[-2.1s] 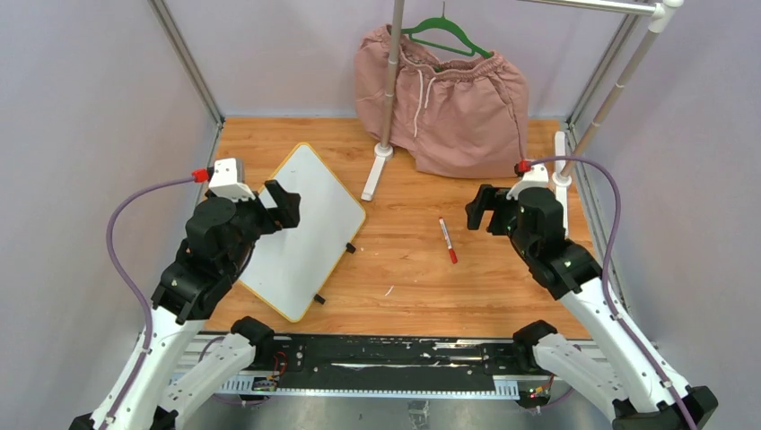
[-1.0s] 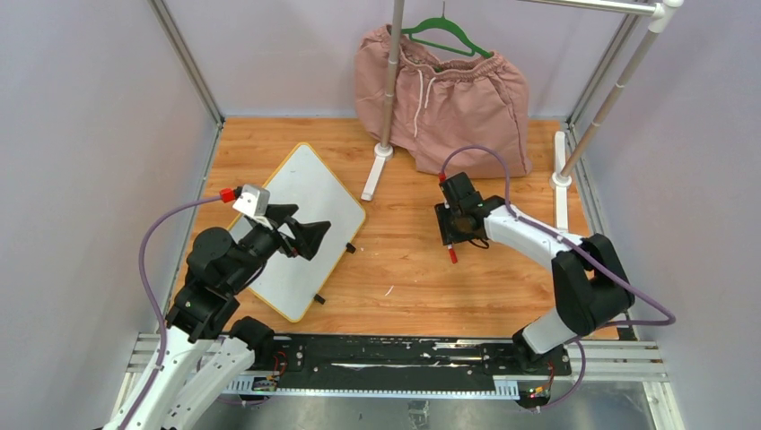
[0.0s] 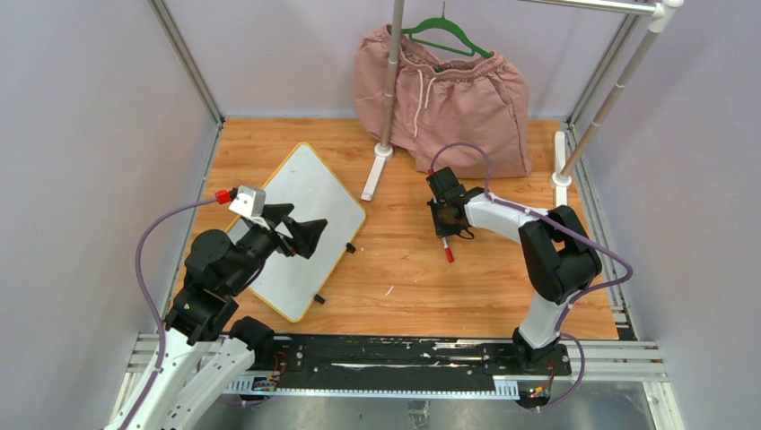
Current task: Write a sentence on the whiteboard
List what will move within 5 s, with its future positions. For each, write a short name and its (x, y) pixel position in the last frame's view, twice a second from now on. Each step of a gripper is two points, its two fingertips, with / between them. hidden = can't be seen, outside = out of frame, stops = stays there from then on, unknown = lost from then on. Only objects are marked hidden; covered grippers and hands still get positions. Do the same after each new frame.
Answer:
white marker pen: (444, 235) (444, 231) (442, 225) (427, 213) (414, 203) (412, 201) (411, 204) (415, 206) (424, 206) (451, 210) (490, 228)
red marker cap: (449, 255) (448, 254) (443, 251) (423, 242) (406, 234) (405, 233) (403, 234) (401, 239) (400, 245) (401, 250) (406, 258)
robot's left gripper: (294, 205)/(326, 218) (292, 207)/(324, 216) (334, 213)/(359, 228) (388, 215)/(404, 236) (405, 227)/(412, 243) (409, 234)/(411, 238) (407, 238)/(408, 239) (407, 241)/(408, 243) (408, 243)/(408, 245) (397, 261)/(398, 262) (413, 260)/(415, 262)
robot's right gripper: (442, 234)/(444, 234) (445, 240)/(447, 239) (442, 222)/(444, 222) (421, 206)/(422, 206) (413, 203)/(413, 202) (411, 202)/(411, 202) (407, 214)/(417, 206) (400, 218)/(406, 214) (409, 218)/(409, 218) (433, 199)/(433, 199) (489, 230)/(490, 230)

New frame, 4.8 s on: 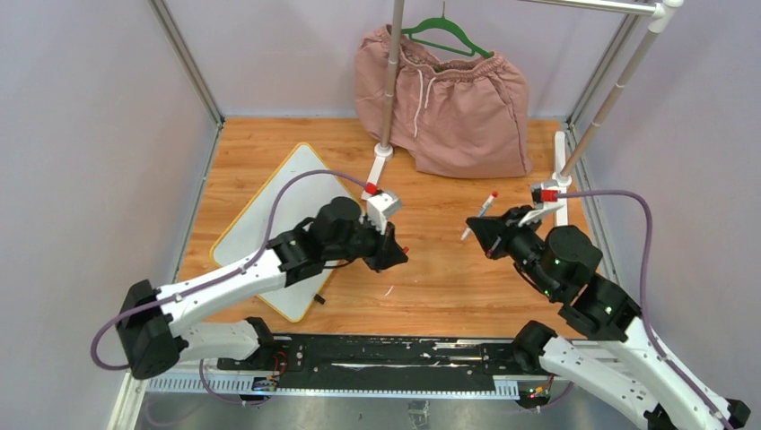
white marker pen: (479, 216) (505, 244) (502, 248) (499, 249) (482, 244) (434, 227) (401, 238) (402, 237) (405, 237) (410, 242) (415, 249)
red marker cap: (403, 252) (411, 267) (417, 268) stops
robot's left gripper: (405, 255)/(407, 257) (408, 268)/(410, 270) (415, 264)/(420, 268) (410, 260)/(421, 269) (396, 222)/(417, 235) (362, 223)/(381, 252) (395, 250)/(399, 274) (399, 255)/(401, 271) (393, 251)/(395, 262) (397, 258)/(397, 260) (402, 266)/(402, 268)
robot's right gripper: (471, 217)/(472, 217) (499, 246)/(500, 246) (497, 249)/(497, 249) (494, 250)/(495, 250) (476, 246)/(477, 246) (424, 231)/(424, 231) (391, 242)/(391, 242) (390, 240)/(390, 240) (390, 243)/(390, 243) (392, 249)/(394, 242) (406, 255)/(414, 234)

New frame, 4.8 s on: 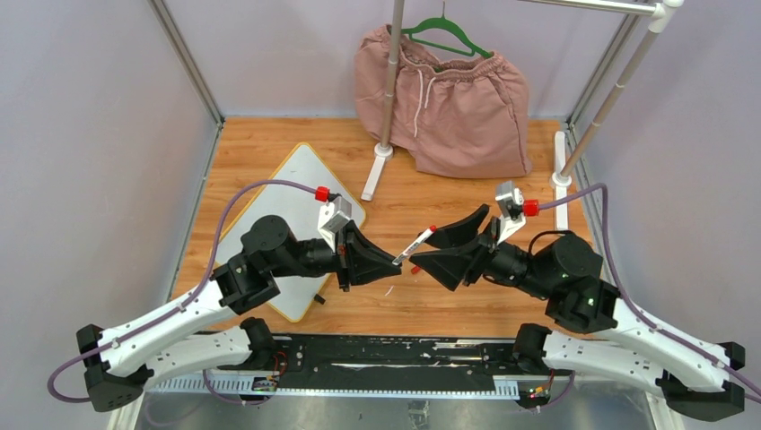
white marker pen: (414, 246) (417, 254) (420, 258) (416, 253) (413, 252) (436, 247) (459, 245) (442, 253) (427, 257) stops
robot's left gripper: (400, 266)/(400, 267) (402, 271)/(402, 272) (401, 274)/(401, 275) (400, 271)/(400, 272) (400, 270)/(400, 272) (387, 244)/(396, 281) (281, 205)/(321, 217) (264, 223)/(307, 224) (223, 241)/(265, 232) (202, 228)/(249, 217) (230, 188)/(272, 178)
robot's right gripper: (408, 255)/(415, 235) (398, 259)/(405, 243) (390, 258)/(396, 246) (394, 260)/(398, 252) (394, 258)/(395, 255) (408, 251)/(409, 249) (444, 244)/(446, 242) (418, 256)/(420, 253) (409, 260)/(411, 258) stops

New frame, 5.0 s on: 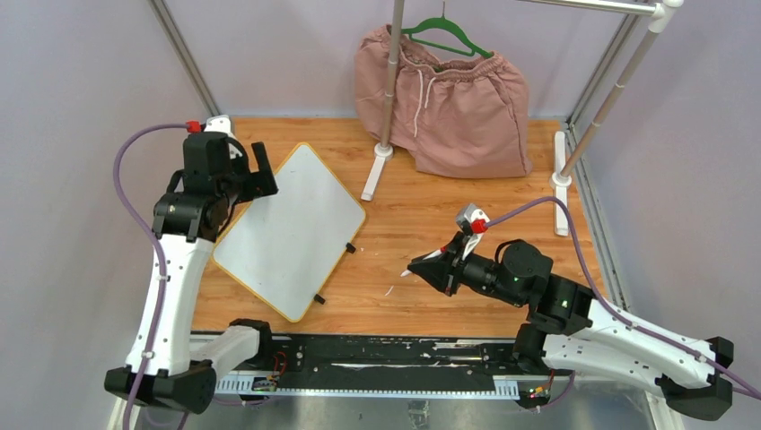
white marker pen: (426, 260) (433, 261) (439, 261) (440, 261) (440, 261) (444, 261) (447, 260) (447, 260) (447, 260) (442, 263) (441, 265)
yellow-framed whiteboard: (293, 233) (293, 233) (295, 231) (298, 229) (310, 232) (326, 224) (340, 234) (344, 239) stops
robot's left gripper: (232, 187)/(272, 178) (265, 183)/(297, 178) (287, 176)/(305, 174) (298, 176)/(310, 175) (312, 175)/(322, 174) (342, 166)/(351, 166) (352, 155)/(354, 156) (328, 151)/(345, 153) (263, 171)/(299, 168) (256, 238)/(283, 225) (286, 267)/(305, 258)
robot's right gripper: (409, 263)/(411, 261) (415, 266)/(417, 264) (420, 265)/(422, 263) (421, 266)/(423, 263) (421, 265)/(423, 263) (427, 263)/(428, 260) (430, 261)/(431, 258) (431, 260)/(432, 258) (430, 261)/(432, 258) (423, 268)/(425, 266) (423, 270)/(425, 267)

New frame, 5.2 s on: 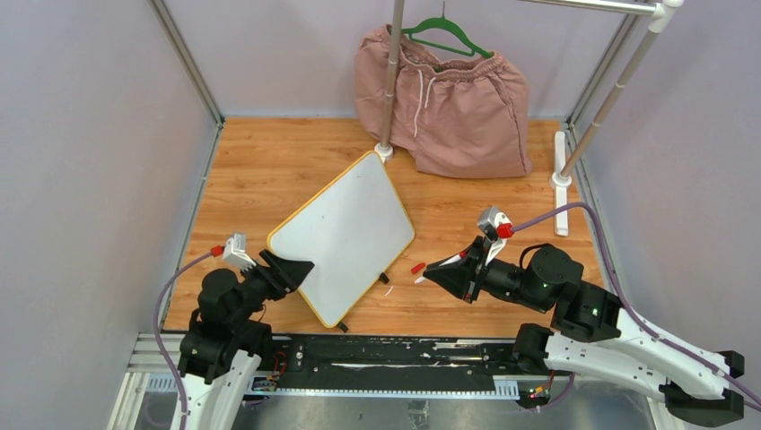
yellow-framed whiteboard: (345, 239) (342, 236) (341, 233) (345, 223) (359, 222) stops
robot's left gripper: (299, 268)/(312, 262) (309, 262)/(312, 261) (311, 261)/(312, 261) (315, 252)/(316, 252) (328, 253)/(330, 253) stops
robot's right gripper: (423, 270)/(425, 268) (422, 270)/(424, 268) (421, 271)/(422, 269) (417, 276)/(419, 274) (421, 269)/(423, 267) (421, 265)/(424, 263) (416, 266)/(418, 265) (417, 265)/(419, 263) (444, 240)/(447, 240) (443, 269)/(445, 270) (453, 263)/(455, 264)

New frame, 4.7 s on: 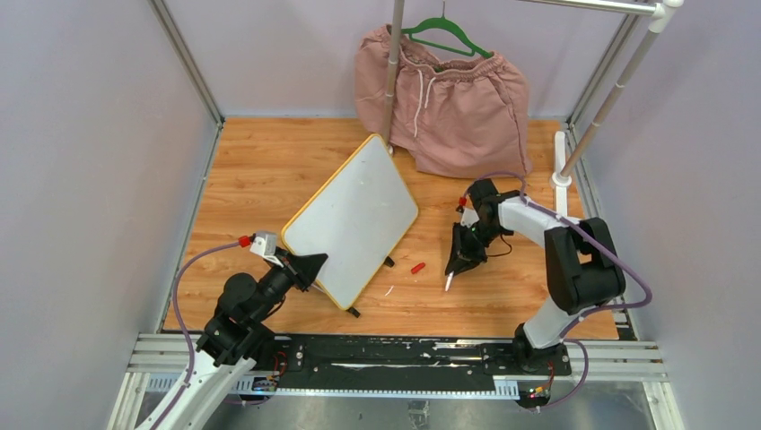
white marker pen: (454, 265) (456, 262) (460, 260) (474, 260) (478, 260) stops
yellow-framed whiteboard: (353, 223) (354, 223) (354, 222) (354, 222) (354, 222) (354, 222) (353, 222) (355, 222) (360, 221) (369, 217) (375, 213)
robot's left gripper: (325, 253)/(326, 254) (326, 253)/(327, 254) (326, 253)/(327, 254) (326, 254)/(327, 254) (326, 253)/(327, 254) (325, 253)/(327, 254) (325, 254)/(326, 254) (325, 253)/(326, 254) (327, 253)/(329, 254) (336, 247)/(338, 247) (340, 237)/(342, 238)
robot's right gripper: (447, 273)/(450, 274) (457, 267)/(461, 267) (458, 263)/(472, 265) (417, 258)/(429, 251) (408, 254)/(425, 245) (406, 259)/(416, 250) (383, 265)/(391, 256) (385, 261)/(388, 258) (400, 252)/(403, 250) (414, 243)/(417, 240) (414, 241)/(417, 239)

